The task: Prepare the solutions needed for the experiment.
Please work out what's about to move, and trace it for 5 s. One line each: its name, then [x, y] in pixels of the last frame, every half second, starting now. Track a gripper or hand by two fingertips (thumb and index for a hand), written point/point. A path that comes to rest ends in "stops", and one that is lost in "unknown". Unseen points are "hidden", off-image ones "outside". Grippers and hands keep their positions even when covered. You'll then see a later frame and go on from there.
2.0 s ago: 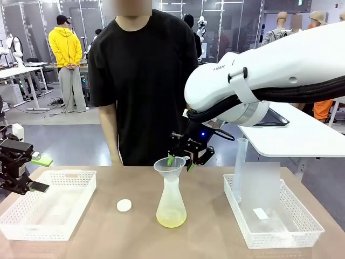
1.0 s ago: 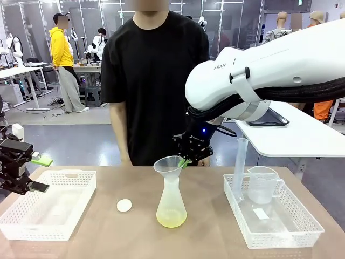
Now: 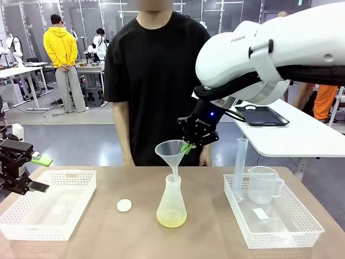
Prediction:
clear plastic funnel: [172, 157] [175, 145] [181, 136] [230, 141] [245, 147] [255, 160] [269, 182] [271, 194] [268, 200] [267, 207] [266, 214]
conical flask with yellow liquid: [172, 203] [172, 203] [171, 203] [171, 203] [171, 203] [171, 203] [171, 190] [170, 178] [168, 172] [166, 168] [163, 165]
white round cap: [124, 205] [124, 205] [124, 205] [124, 205] [124, 205] [124, 205] [124, 205] [124, 205] [131, 191] [142, 167] [153, 144]
hand on the left: [135, 168]/[132, 174] [135, 168]/[132, 174] [135, 168]/[132, 174] [136, 166]/[133, 171] [148, 159]/[143, 169] [165, 170]/[166, 191] [166, 162]/[172, 182] [164, 152]/[173, 168] [162, 146]/[170, 159] [159, 140]/[164, 150] [156, 134]/[159, 142]
hand on the right: [201, 165]/[205, 168] [201, 165]/[206, 168] [201, 165]/[206, 168] [201, 165]/[205, 168] [201, 165]/[206, 168] [203, 163]/[206, 166] [206, 159]/[207, 163] [195, 152]/[197, 157] [182, 148]/[185, 154] [176, 148]/[177, 156] [169, 148]/[168, 157]
robot's right gripper: [185, 150]/[184, 149] [186, 136]/[185, 136] [195, 131]/[194, 130] [249, 132]/[248, 131] [260, 143]/[260, 143] [265, 149]/[264, 149] [288, 177]/[287, 177] [284, 187]/[284, 186] [282, 191]/[278, 188] [284, 193]/[273, 185] [285, 193]/[272, 185]

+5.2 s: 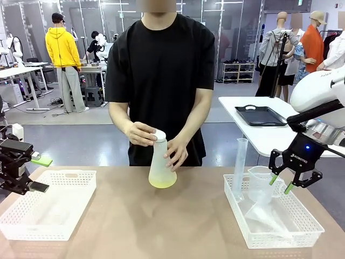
clear plastic funnel: [265, 217] [267, 216] [267, 214] [268, 212] [270, 209] [274, 208] stops
conical flask with yellow liquid: [162, 163] [161, 160] [163, 161] [164, 160] [166, 161] [162, 159] [158, 179] [154, 200] [154, 205] stops
white round cap: [158, 134] [160, 137] [161, 137] [163, 138] [167, 138] [161, 137] [157, 156] [153, 176] [152, 180] stops
hand on the left: [155, 131]/[156, 139] [157, 133]/[158, 140] [162, 133]/[158, 141] [162, 131]/[161, 140] [167, 123]/[158, 137] [169, 131]/[154, 148] [166, 151]/[152, 166] [163, 172]/[150, 185] [161, 170]/[152, 180] [160, 163]/[156, 170] [158, 156]/[160, 159]
hand on the right: [166, 148]/[165, 157] [168, 143]/[164, 153] [169, 143]/[166, 153] [171, 142]/[168, 152] [175, 141]/[173, 153] [169, 140]/[166, 151] [185, 146]/[183, 153] [200, 152]/[199, 156] [202, 152]/[201, 155] [200, 150]/[200, 154] [199, 149]/[198, 153]
robot's left gripper: [50, 164]/[47, 188] [50, 164]/[47, 188] [50, 164]/[47, 188] [50, 164]/[47, 188] [50, 164]/[47, 188] [50, 164]/[47, 188] [50, 164]/[47, 188] [50, 164]/[47, 188] [50, 164]/[47, 188] [50, 164]/[47, 188] [59, 152]/[60, 170]
robot's right gripper: [285, 193]/[272, 185] [285, 193]/[272, 185] [285, 189]/[272, 181] [274, 162]/[262, 152] [262, 154]/[250, 137] [260, 155]/[249, 126] stops

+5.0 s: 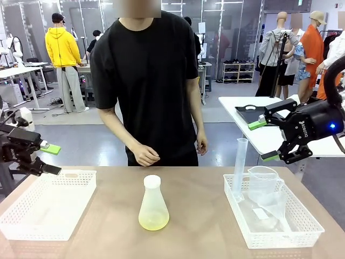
clear plastic funnel: [274, 208] [274, 208] [274, 208] [272, 203] [268, 191] [266, 163] [263, 135] [261, 107] [263, 109] [264, 110] [266, 111]
white perforated basket: [272, 210] [272, 210] [272, 210] [271, 205] [269, 192] [266, 165] [263, 137] [260, 110] [261, 111] [263, 112] [264, 113]
clear graduated cylinder: [239, 170] [239, 170] [239, 170] [239, 166] [238, 156] [240, 135] [242, 114] [244, 93] [246, 95] [248, 96] [250, 98]
clear beaker with handle: [263, 185] [263, 185] [263, 185] [263, 181] [263, 172] [260, 148] [258, 125] [256, 102] [257, 103] [259, 105] [260, 106]
hand on the left: [158, 156]/[160, 159] [203, 181]/[206, 188] [247, 207]/[252, 218] [271, 216]/[276, 228] [264, 202]/[267, 211] [263, 171]/[266, 178] [262, 140]/[264, 146] [261, 109]/[262, 113] [261, 115]/[264, 120] [260, 121]/[265, 127] [260, 127]/[267, 134]
hand on the right: [199, 149]/[198, 153] [211, 155]/[215, 160] [222, 161]/[232, 168] [231, 163]/[244, 169] [237, 156]/[249, 162] [238, 136]/[247, 140] [238, 115]/[245, 119] [239, 95]/[243, 98] outside outside outside
robot's left gripper: [59, 152]/[60, 170] [54, 164]/[64, 167] [54, 165]/[65, 166] [54, 162]/[68, 155] [54, 163]/[74, 145] [53, 160]/[73, 144] [77, 160]/[98, 144] [98, 181]/[121, 166] [119, 183]/[137, 167] [122, 181]/[139, 165] [136, 190]/[153, 174]

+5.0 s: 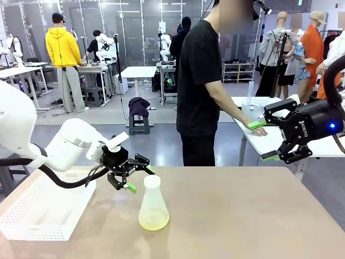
conical flask with yellow liquid: [154, 205] [154, 205] [154, 205] [154, 205] [154, 205] [153, 204] [150, 201] [127, 171] [80, 145] [42, 147] [33, 167]
white round cap: [152, 181] [152, 181] [152, 181] [152, 181] [152, 181] [152, 180] [150, 178] [125, 148] [74, 120] [29, 120] [19, 143]
robot's left gripper: [136, 190]/[153, 174] [142, 194]/[160, 178] [145, 196]/[163, 181] [150, 200]/[169, 185] [156, 199]/[169, 189] [162, 196]/[165, 194] [160, 195]/[165, 192] [138, 166]/[144, 162] [83, 131]/[89, 128] [40, 133]/[46, 129] [34, 153]/[39, 149]

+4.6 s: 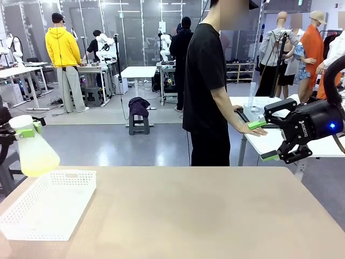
conical flask with yellow liquid: [34, 148] [33, 172] [43, 185] [48, 191] [51, 194] stops
white round cap: [21, 122] [19, 148] [31, 162] [38, 169] [43, 172] stops
robot's left gripper: [37, 136]/[43, 132] [36, 158]/[41, 154] [46, 171]/[50, 167] [53, 178]/[57, 174] [56, 181]/[60, 178] [54, 184]/[61, 176] [47, 190]/[61, 176] [47, 191]/[61, 176] [47, 191]/[61, 176] [43, 192]/[58, 177] [26, 189]/[41, 173]

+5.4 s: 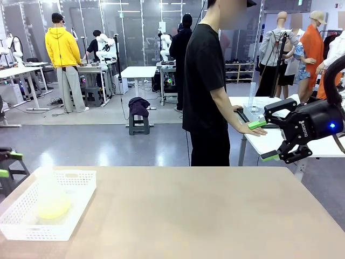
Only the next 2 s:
robot's left gripper: [7, 174]/[21, 157] [7, 156]/[26, 135] [19, 155]/[42, 133] [22, 156]/[41, 153] [28, 125]/[41, 140]

